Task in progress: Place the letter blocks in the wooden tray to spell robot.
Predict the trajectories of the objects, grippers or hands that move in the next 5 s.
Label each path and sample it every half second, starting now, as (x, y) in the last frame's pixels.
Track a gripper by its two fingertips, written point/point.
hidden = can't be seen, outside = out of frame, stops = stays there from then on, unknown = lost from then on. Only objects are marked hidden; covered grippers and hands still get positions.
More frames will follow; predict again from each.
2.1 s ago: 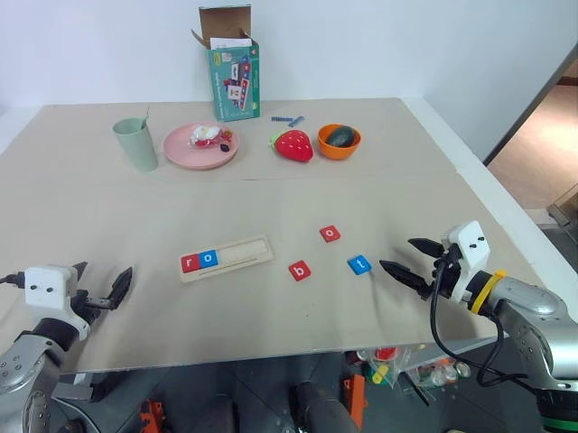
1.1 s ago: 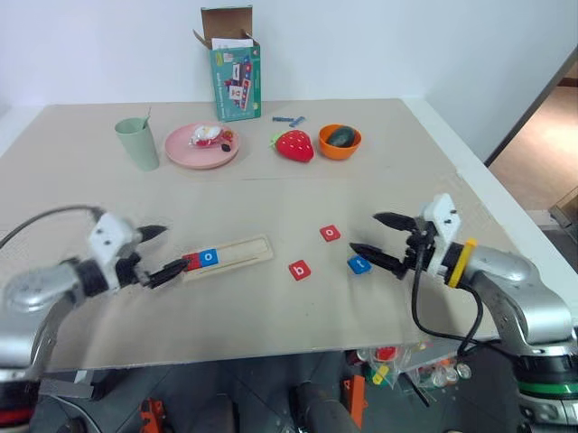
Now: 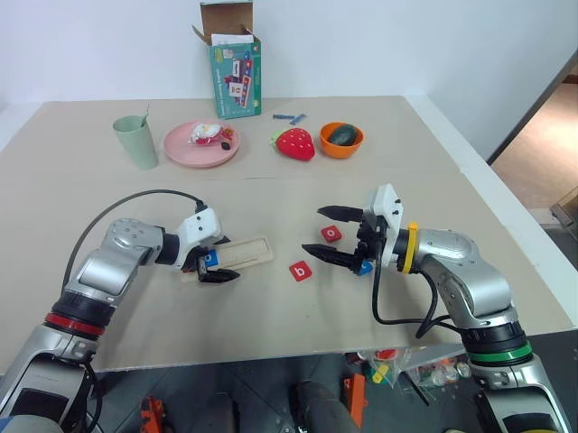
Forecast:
wooden tray: (227, 259) (227, 259) (230, 257) (248, 258) (263, 262) (260, 262) (258, 262) stops
red letter r block: (191, 263) (191, 262) (195, 258) (214, 253) (229, 254) (226, 255) stops
blue letter o block: (209, 259) (210, 258) (213, 255) (232, 253) (247, 256) (243, 257) stops
red letter b block: (300, 271) (299, 268) (298, 267) (304, 269) (318, 272) (315, 270) (313, 269) (313, 269) (312, 268) (291, 258) (266, 252)
left gripper: (230, 240)/(240, 274) (231, 240)/(240, 270) (236, 239)/(242, 270) (256, 241)/(257, 273) (272, 244)/(271, 277) (260, 234)/(263, 272) (240, 239)/(252, 278) (236, 266)/(256, 306) (238, 267)/(262, 306) (225, 267)/(252, 299) (209, 263)/(240, 289)
right gripper: (317, 210)/(302, 245) (314, 204)/(298, 240) (315, 205)/(300, 240) (316, 204)/(300, 238) (318, 205)/(302, 239) (322, 209)/(308, 244) (322, 227)/(314, 265) (311, 246)/(309, 284) (308, 255)/(307, 281) (286, 249)/(285, 268) (262, 242)/(260, 261)

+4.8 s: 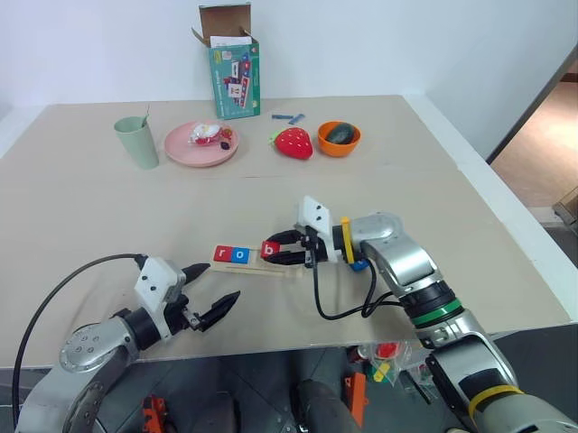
red letter b block: (270, 249) (261, 255) (256, 255) (255, 255) (255, 255) (254, 254) (256, 254) (260, 256) stops
left gripper: (210, 264)/(240, 290) (208, 262)/(238, 287) (211, 262)/(243, 288) (214, 261)/(245, 287) (216, 259)/(247, 286) (218, 259)/(249, 287) (219, 258)/(251, 285) (219, 256)/(251, 284) (219, 257)/(251, 285) (237, 258)/(264, 292) (248, 257)/(273, 296)
right gripper: (266, 240)/(264, 259) (257, 246)/(254, 263) (251, 246)/(248, 263) (250, 245)/(246, 262) (250, 244)/(246, 262) (249, 244)/(245, 262) (252, 240)/(248, 262) (260, 229)/(254, 263) (285, 213)/(276, 246) (320, 204)/(308, 235) (332, 207)/(320, 236)

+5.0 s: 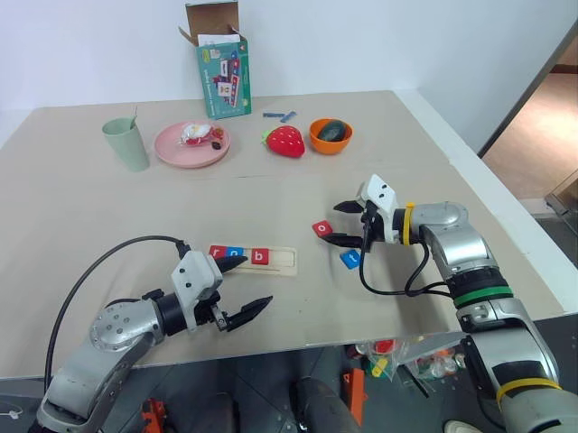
red letter o block: (322, 228) (322, 228) (324, 229) (325, 229) (324, 229) (323, 229) (324, 234) (325, 253) (319, 259) (319, 258) (322, 252)
left gripper: (248, 257)/(273, 296) (248, 260)/(273, 299) (245, 256)/(272, 292) (242, 253)/(272, 286) (245, 250)/(275, 283) (247, 250)/(277, 283) (247, 252)/(276, 285) (246, 256)/(274, 290) (247, 257)/(274, 293) (252, 256)/(278, 294) (250, 261)/(277, 299)
right gripper: (332, 207)/(320, 236) (325, 207)/(316, 237) (330, 206)/(314, 228) (334, 206)/(312, 219) (332, 210)/(307, 225) (325, 218)/(312, 233) (322, 226)/(316, 240) (327, 239)/(315, 255) (328, 226)/(306, 249) (299, 226)/(305, 265) (310, 245)/(314, 264)

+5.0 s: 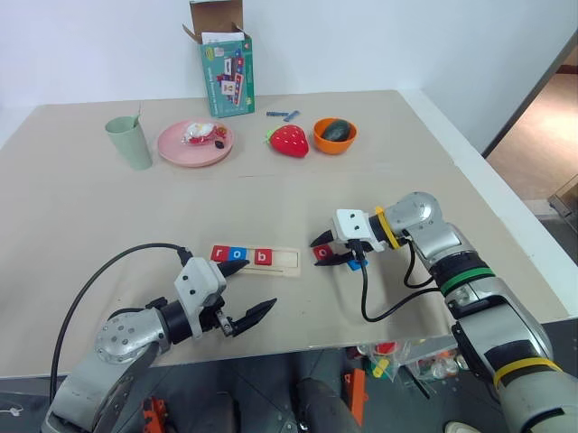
red letter o block: (322, 252) (322, 244) (322, 244) (322, 244) (320, 242) (314, 248) (298, 245) (284, 251) (278, 253) stops
right gripper: (310, 245)/(314, 264) (314, 249)/(313, 255) (310, 216)/(315, 251) (314, 225)/(319, 256) (313, 235)/(316, 252) (306, 240)/(308, 259) (292, 236)/(290, 255) (280, 241)/(276, 259) (275, 244)/(270, 261) stops

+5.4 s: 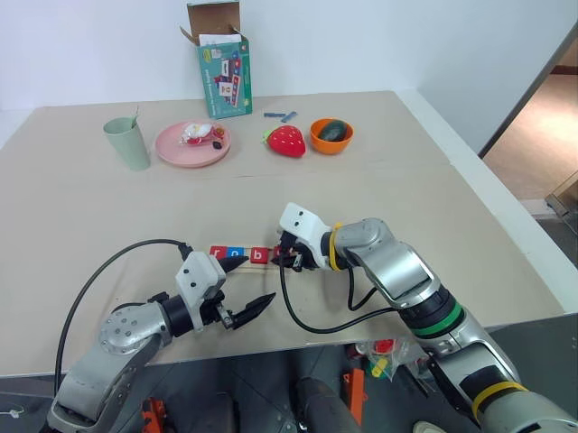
red letter o block: (281, 253) (277, 254) (275, 256) (274, 256) (274, 257) (275, 257) (273, 257) (269, 257) stops
left gripper: (249, 257)/(275, 292) (249, 258)/(276, 294) (249, 259)/(276, 294) (246, 260)/(271, 295) (240, 259)/(265, 294) (236, 255)/(263, 289) (235, 254)/(263, 286) (234, 253)/(262, 286) (240, 259)/(266, 294) (257, 272)/(278, 314) (264, 276)/(284, 321)
right gripper: (277, 244)/(271, 261) (275, 238)/(265, 260) (275, 230)/(260, 258) (289, 235)/(279, 253) (294, 244)/(291, 249) (285, 250)/(283, 254) (284, 253)/(282, 258) (279, 255)/(277, 259) (294, 228)/(285, 247) (331, 226)/(324, 259) (344, 238)/(346, 270)

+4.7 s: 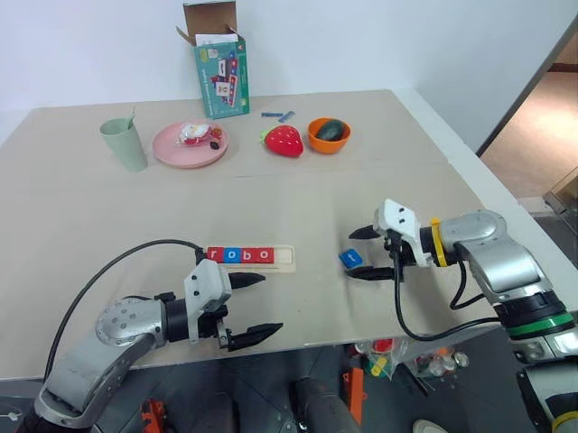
blue letter t block: (350, 259) (352, 258) (332, 245) (289, 238) (289, 248) (289, 255) (287, 255) (289, 257) (285, 256) stops
left gripper: (266, 278)/(284, 324) (264, 275)/(284, 319) (255, 269)/(278, 309) (244, 267)/(269, 302) stops
right gripper: (348, 236)/(345, 272) (342, 239)/(347, 269) (327, 237)/(327, 254) (284, 229)/(278, 245) (284, 239)/(279, 255) (283, 244)/(278, 262) (283, 243)/(271, 266) (305, 212)/(291, 236) (288, 262)/(286, 266) (288, 260)/(286, 264) (292, 254)/(290, 260)

